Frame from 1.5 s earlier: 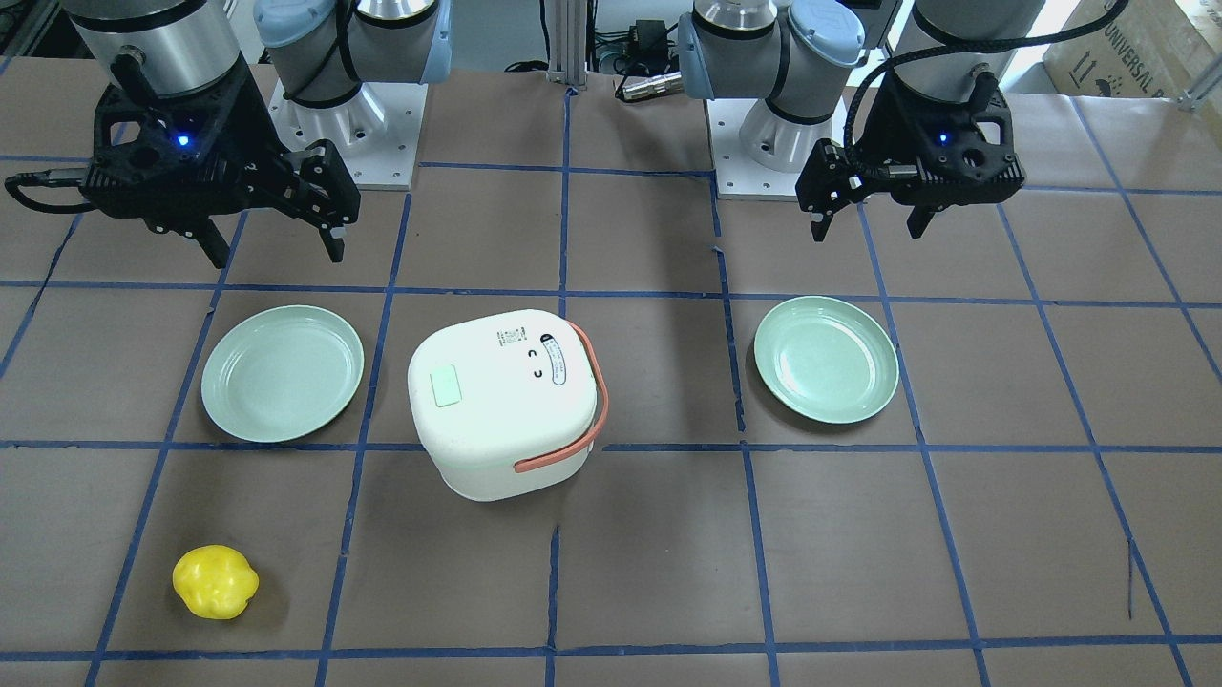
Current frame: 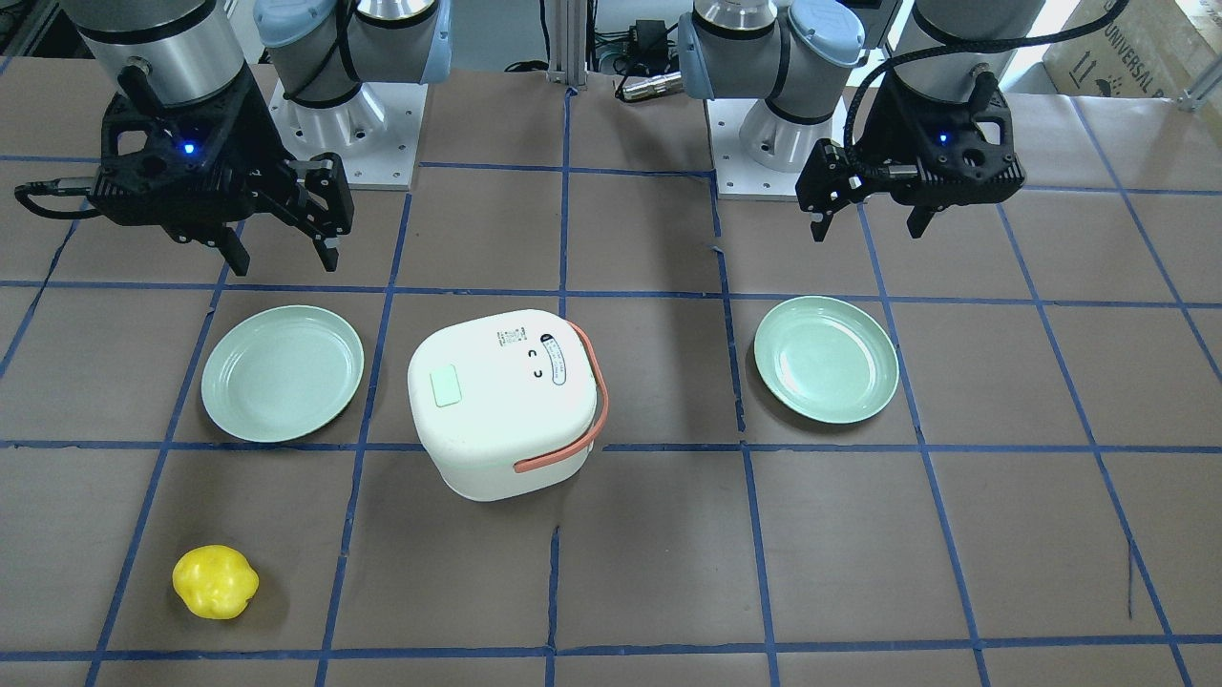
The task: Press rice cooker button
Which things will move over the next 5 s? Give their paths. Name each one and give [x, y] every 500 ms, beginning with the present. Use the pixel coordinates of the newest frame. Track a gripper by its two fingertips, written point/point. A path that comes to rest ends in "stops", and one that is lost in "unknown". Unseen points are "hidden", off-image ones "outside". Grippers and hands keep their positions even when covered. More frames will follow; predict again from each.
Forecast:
robot's right gripper: [333, 264]/[242, 267] [323, 306]/[319, 306] [371, 342]/[371, 342] [418, 365]/[417, 365] [435, 379]/[435, 379] [442, 379]/[442, 379] [448, 378]/[447, 378] [448, 380]/[448, 380] [450, 385]/[449, 385] [446, 383]/[445, 383] [458, 357]/[417, 370]

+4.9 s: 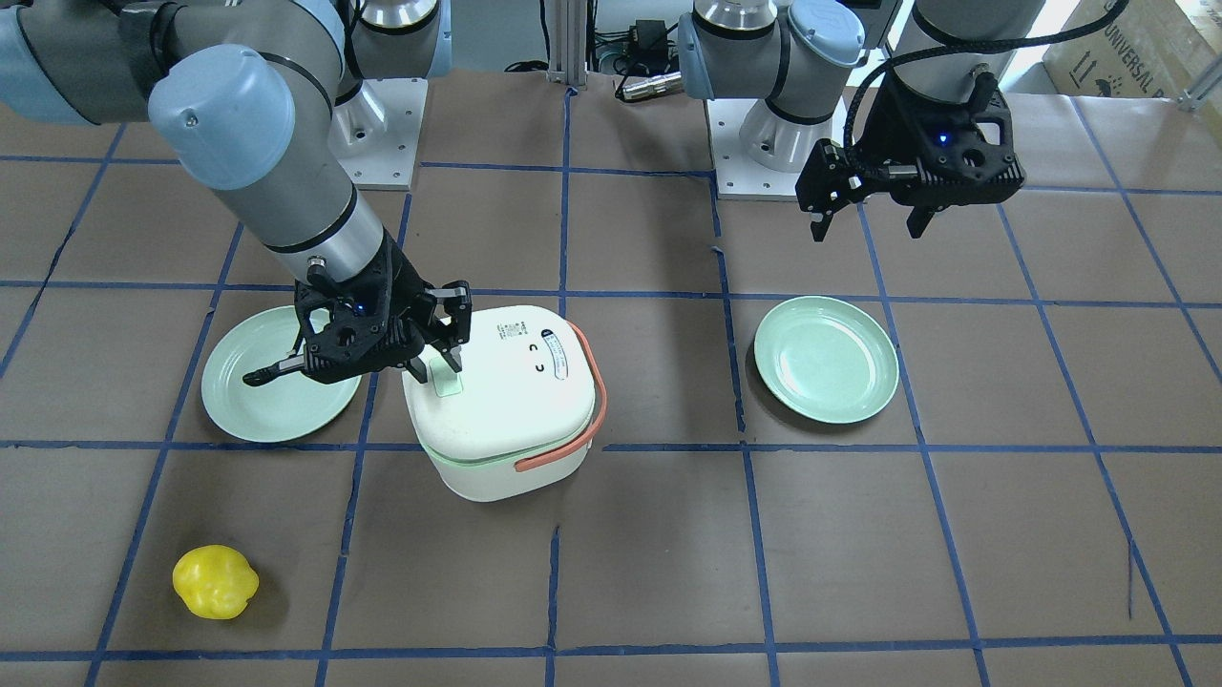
white rice cooker lid: [502, 378] [528, 356] [553, 334] [573, 317] stops
robot's right gripper: [453, 367]/[427, 375] [456, 328]/[367, 353] [396, 328]/[294, 348] [306, 326]/[194, 337] [255, 283]/[143, 287] [254, 266]/[141, 270] [297, 244]/[189, 253] [302, 244]/[194, 251] [290, 245]/[182, 248] [301, 255]/[198, 257] [303, 258]/[201, 260]

